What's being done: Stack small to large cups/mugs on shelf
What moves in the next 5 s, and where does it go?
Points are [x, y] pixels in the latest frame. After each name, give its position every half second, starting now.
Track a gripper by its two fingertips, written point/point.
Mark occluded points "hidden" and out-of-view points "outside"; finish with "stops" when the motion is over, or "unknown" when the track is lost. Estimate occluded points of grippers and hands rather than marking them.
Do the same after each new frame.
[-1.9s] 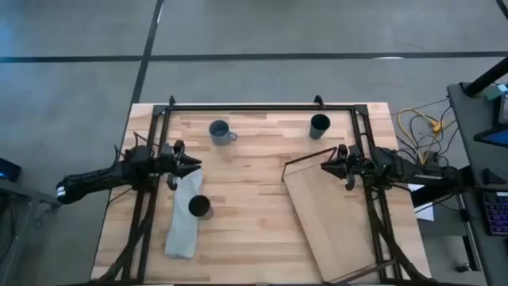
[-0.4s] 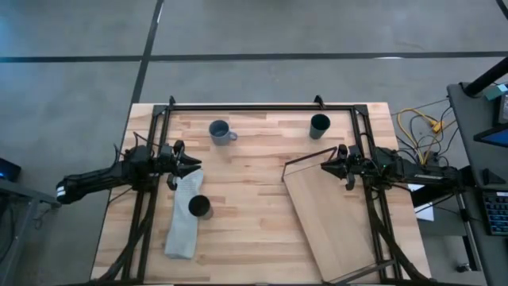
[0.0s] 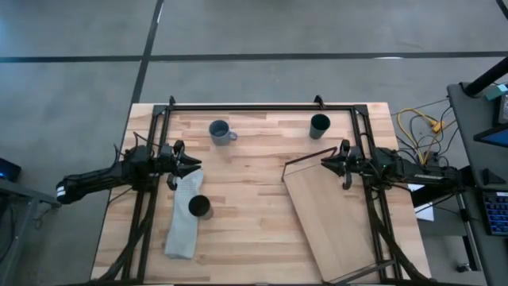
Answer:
robot's left gripper: [203, 164]/[202, 168] [203, 164]/[202, 168] [203, 163]/[202, 167] [198, 153]/[198, 156] [205, 121]/[206, 125] [215, 98]/[218, 102] [214, 97]/[217, 102] [223, 116]/[226, 119] [224, 129]/[226, 131] [225, 132]/[227, 135] [222, 134]/[224, 137]
robot's right gripper: [321, 163]/[321, 160] [321, 162]/[321, 160] [322, 169]/[321, 169] [337, 157]/[336, 156] [326, 146]/[326, 144] [341, 144]/[344, 140] [332, 144]/[335, 137] [327, 127]/[331, 122] [324, 124]/[328, 119] stops

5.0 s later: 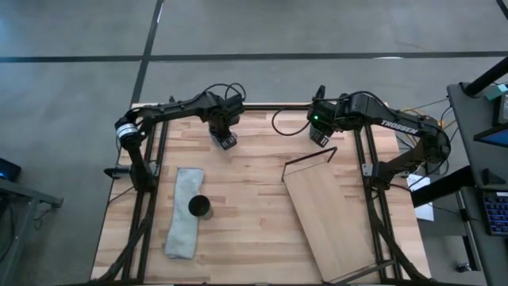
blue-grey mug with handle: [221, 133] [221, 133] [225, 136] [252, 159] [296, 164] [307, 179] [307, 182] stops
robot's left gripper: [222, 134]/[224, 137] [224, 137]/[224, 138] [228, 142]/[229, 142] [249, 165]/[249, 165] [290, 172]/[290, 172] [302, 185]/[302, 185] stops
robot's right gripper: [323, 124]/[327, 119] [323, 124]/[327, 119] [323, 124]/[327, 119] [330, 117]/[334, 112] [340, 112]/[345, 108] [340, 114]/[345, 110] [340, 115]/[344, 111] [330, 146]/[333, 143] [328, 184]/[329, 180] [320, 188]/[322, 185] [319, 187]/[320, 184]

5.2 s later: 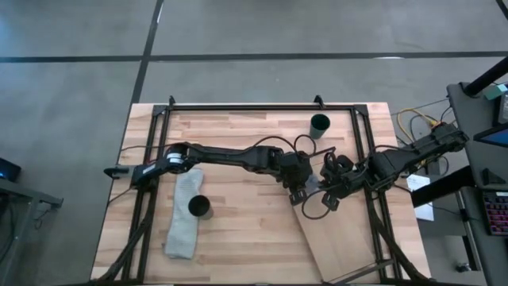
robot's left gripper: [306, 187]/[306, 187] [305, 188]/[305, 188] [306, 188]/[306, 188] [306, 188]/[306, 188] [306, 186]/[306, 186] [307, 185]/[307, 185] [309, 186]/[309, 186] [308, 187]/[308, 187] [307, 182]/[308, 186] [309, 173]/[310, 177] [308, 169]/[309, 173]

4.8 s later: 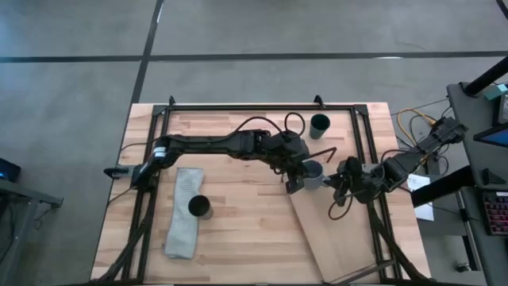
robot's left gripper: [308, 170]/[309, 174] [308, 165]/[309, 170] [309, 161]/[311, 165] [308, 156]/[310, 160] [307, 136]/[309, 140] [298, 118]/[299, 122] [272, 116]/[273, 120] [270, 114]/[271, 118] [270, 116]/[271, 120] [266, 118]/[267, 123] [265, 117]/[266, 122]
robot's right gripper: [324, 180]/[325, 179] [325, 187]/[326, 185] [328, 191]/[329, 186] [332, 194]/[333, 190] [341, 184]/[342, 181] [356, 134]/[358, 131] [360, 128]/[362, 125] [347, 136]/[348, 133] [318, 147]/[318, 142] [318, 122]/[319, 120] [309, 121]/[311, 120]

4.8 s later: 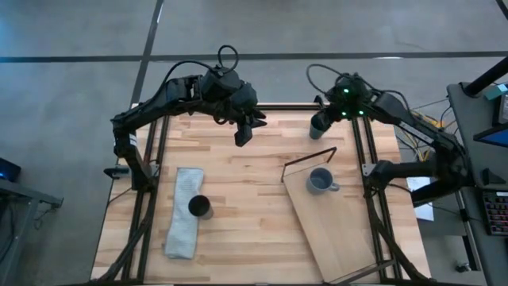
dark green cup: [319, 126] [319, 126] [319, 126] [319, 126] [319, 126] [321, 126] [326, 126] [331, 146] [336, 179] [337, 202] [331, 209]
robot's left gripper: [265, 117]/[266, 122] [265, 117]/[266, 122] [265, 117]/[266, 122] [265, 117]/[266, 122] [265, 116]/[266, 121] [265, 118]/[266, 123] [263, 119]/[264, 123] [257, 119]/[258, 123] [254, 114]/[256, 118] [253, 115]/[254, 120] [247, 119]/[248, 124]
robot's right gripper: [314, 116]/[316, 115] [307, 125]/[309, 124] [315, 127]/[317, 126] [314, 130]/[316, 128] [314, 132]/[316, 131] [316, 130]/[316, 130] [326, 123]/[326, 123] [345, 154]/[345, 154] [345, 191]/[345, 191] [342, 207]/[342, 207] [334, 210]/[334, 210]

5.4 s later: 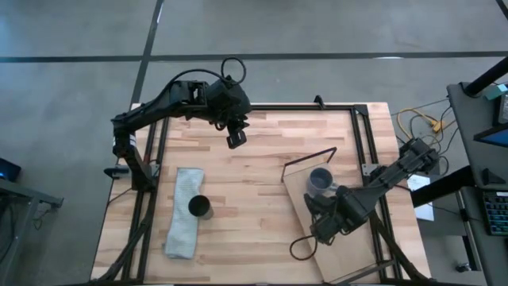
robot's left gripper: [247, 119]/[248, 124] [247, 119]/[248, 124] [247, 119]/[248, 124] [246, 119]/[248, 124] [243, 121]/[244, 126] [225, 135]/[226, 140] [210, 170]/[213, 174] [209, 204]/[212, 207] [206, 210]/[210, 213] stops
robot's right gripper: [329, 218]/[329, 218] [329, 219]/[329, 219] [327, 220]/[327, 220] [329, 223]/[330, 222] [328, 227]/[331, 223] [330, 227]/[332, 224] [324, 222]/[325, 218] [318, 212]/[318, 208] stops

